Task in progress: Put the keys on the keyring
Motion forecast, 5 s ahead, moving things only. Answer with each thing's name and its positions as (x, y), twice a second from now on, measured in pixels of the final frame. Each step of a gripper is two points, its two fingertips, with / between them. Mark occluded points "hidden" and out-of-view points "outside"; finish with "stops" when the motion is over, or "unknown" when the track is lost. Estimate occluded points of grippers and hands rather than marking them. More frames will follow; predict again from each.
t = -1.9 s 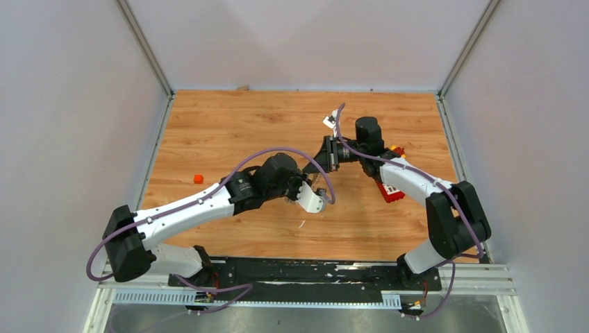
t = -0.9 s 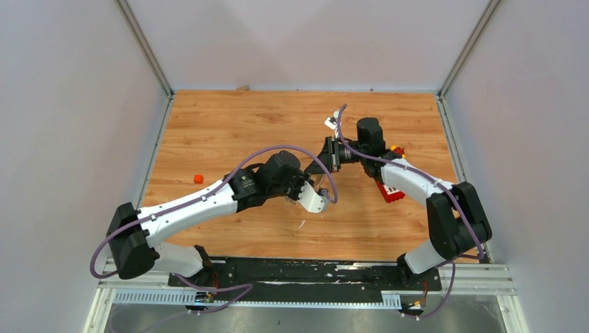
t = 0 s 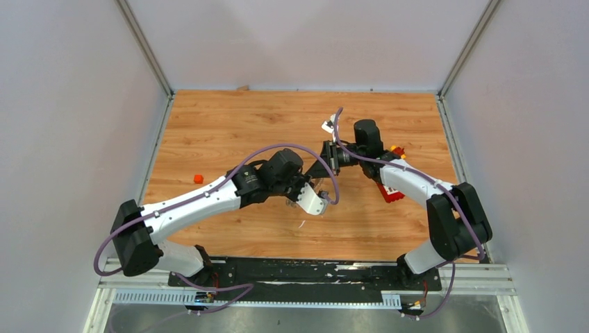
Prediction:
robot's left gripper: (300, 177)/(300, 177) (299, 186)/(299, 186) (287, 173)/(287, 173) (293, 170)/(293, 170) (297, 173)/(297, 173) (297, 169)/(297, 169) (298, 171)/(298, 171) stops

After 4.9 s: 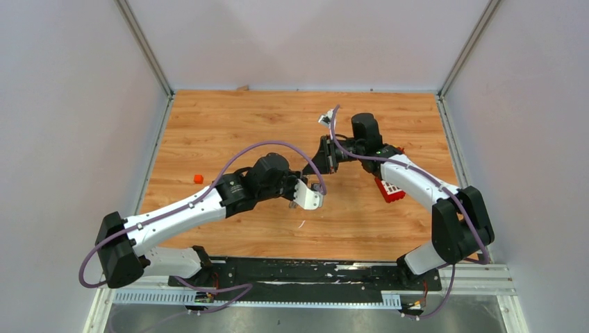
robot's left gripper: (297, 174)/(297, 174) (295, 176)/(295, 176) (298, 181)/(298, 181) stops
robot's right gripper: (302, 172)/(302, 172) (304, 175)/(304, 175) (304, 181)/(304, 181) (303, 183)/(303, 183) stops

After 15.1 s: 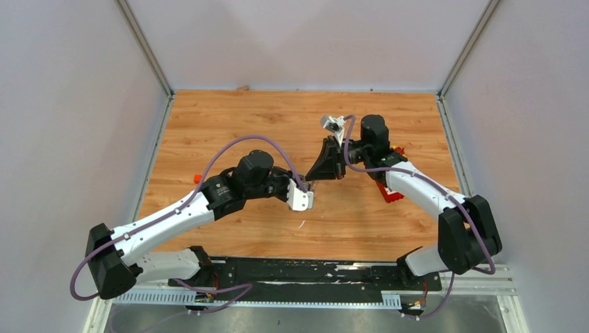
large metal keyring: (306, 193) (305, 195) (307, 196) (308, 200) (310, 204) (310, 205) (309, 205) (308, 202) (306, 199) (306, 197) (303, 195)
robot's left gripper: (303, 178)/(303, 178) (303, 174)/(302, 183) (298, 173)/(297, 189) (301, 167)/(300, 175) (306, 179)/(304, 188) (307, 183)/(305, 190) (308, 185)/(307, 189) (308, 188)/(308, 188) (307, 185)/(307, 185) (307, 180)/(307, 180) (305, 177)/(305, 177)

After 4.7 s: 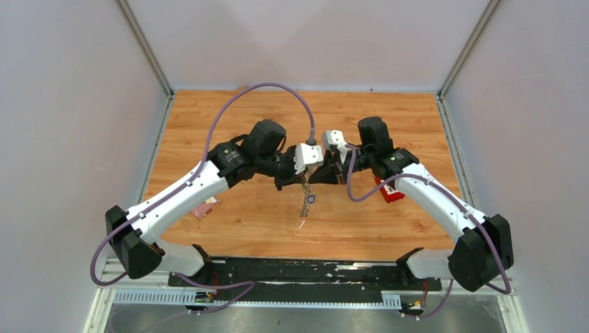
blue-tagged key: (311, 199) (306, 196) (300, 195) (300, 197) (303, 198) (305, 200) (307, 200) (307, 199) (307, 197) (305, 197) (309, 193)
robot's left gripper: (305, 181)/(305, 181) (303, 176)/(303, 176) (292, 178)/(292, 178) (282, 184)/(282, 184) (290, 180)/(290, 180) (298, 182)/(298, 182) (300, 184)/(300, 184) (300, 184)/(300, 184) (299, 182)/(299, 182) (297, 172)/(298, 177) (297, 174)/(297, 182)

